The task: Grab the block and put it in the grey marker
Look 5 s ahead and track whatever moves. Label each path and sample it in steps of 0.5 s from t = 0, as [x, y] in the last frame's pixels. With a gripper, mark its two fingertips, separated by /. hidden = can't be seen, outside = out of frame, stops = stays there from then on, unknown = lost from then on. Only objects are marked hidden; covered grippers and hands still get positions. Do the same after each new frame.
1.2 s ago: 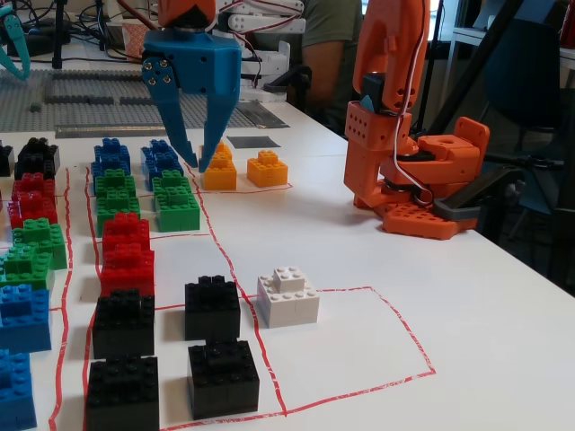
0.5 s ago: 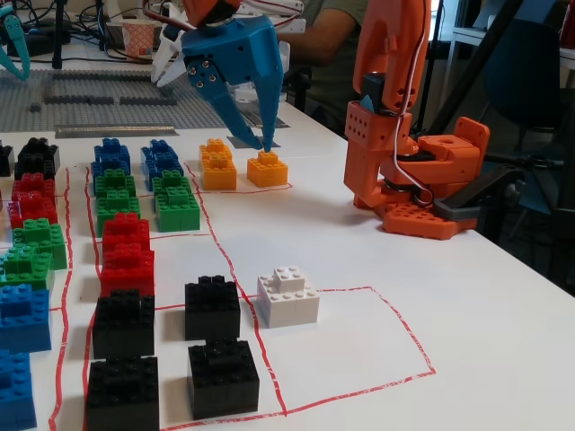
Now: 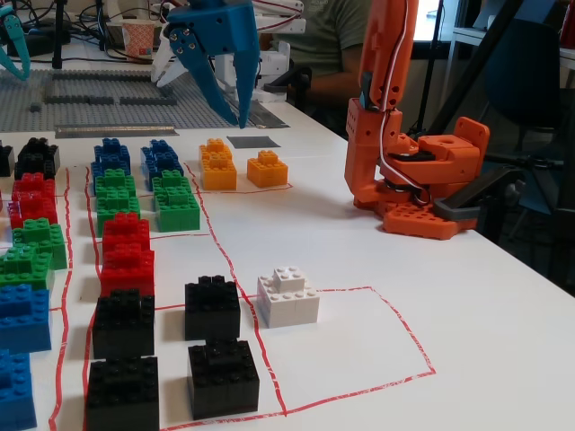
orange block: [267, 170] [267, 170] [267, 170] [267, 170] [270, 169] [272, 164] [259, 142] [210, 79] [245, 92] [253, 108] [251, 120]
gripper: [238, 131]/[238, 131] [260, 110]/[260, 110] [277, 122]/[259, 126] [286, 140]/[260, 149] [295, 157]/[269, 169] [288, 169]/[270, 177] [278, 153]/[260, 160] [223, 90]/[202, 89] [263, 96]/[244, 96] [268, 135]/[250, 137] [263, 137]/[234, 137]

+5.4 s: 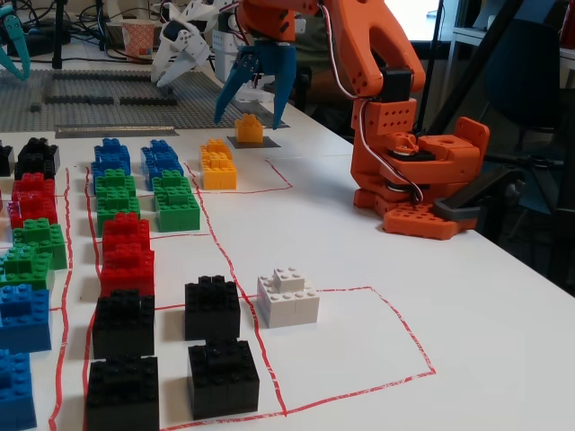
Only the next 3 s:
gripper: [273, 129]/[234, 131] [242, 99]/[229, 99] [222, 107]/[220, 107] [223, 137]/[222, 137] [225, 149]/[224, 149] [233, 157]/[232, 157] [233, 157]/[232, 157]

